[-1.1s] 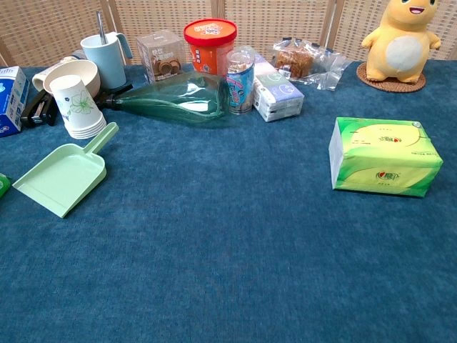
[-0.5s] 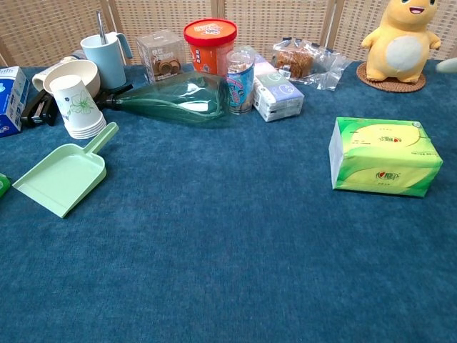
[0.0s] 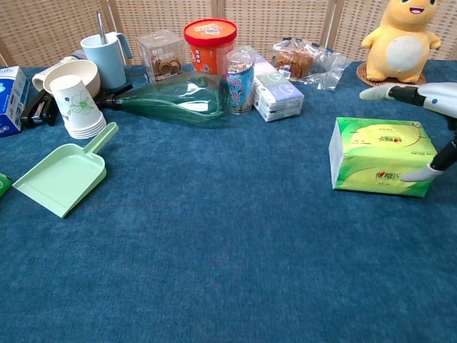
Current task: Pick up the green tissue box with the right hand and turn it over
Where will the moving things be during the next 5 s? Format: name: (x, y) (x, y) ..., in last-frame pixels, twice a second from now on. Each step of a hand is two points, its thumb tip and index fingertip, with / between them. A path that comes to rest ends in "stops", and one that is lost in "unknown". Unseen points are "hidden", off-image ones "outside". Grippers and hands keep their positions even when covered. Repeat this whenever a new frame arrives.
green tissue box: (384, 156) (386, 161) (373, 182) (388, 192) (394, 156) (392, 137) (390, 134) (390, 133) (391, 137) (397, 154) (396, 156)
five-fingered robot hand: (400, 179)/(360, 95) (395, 177)/(361, 125) (383, 185)/(356, 149) (395, 184)/(357, 152) (402, 146)/(355, 88) (397, 110)/(365, 47) (385, 102)/(353, 30) (391, 133)/(355, 63) (386, 150)/(355, 98) (385, 155)/(357, 115) (390, 151)/(347, 107)

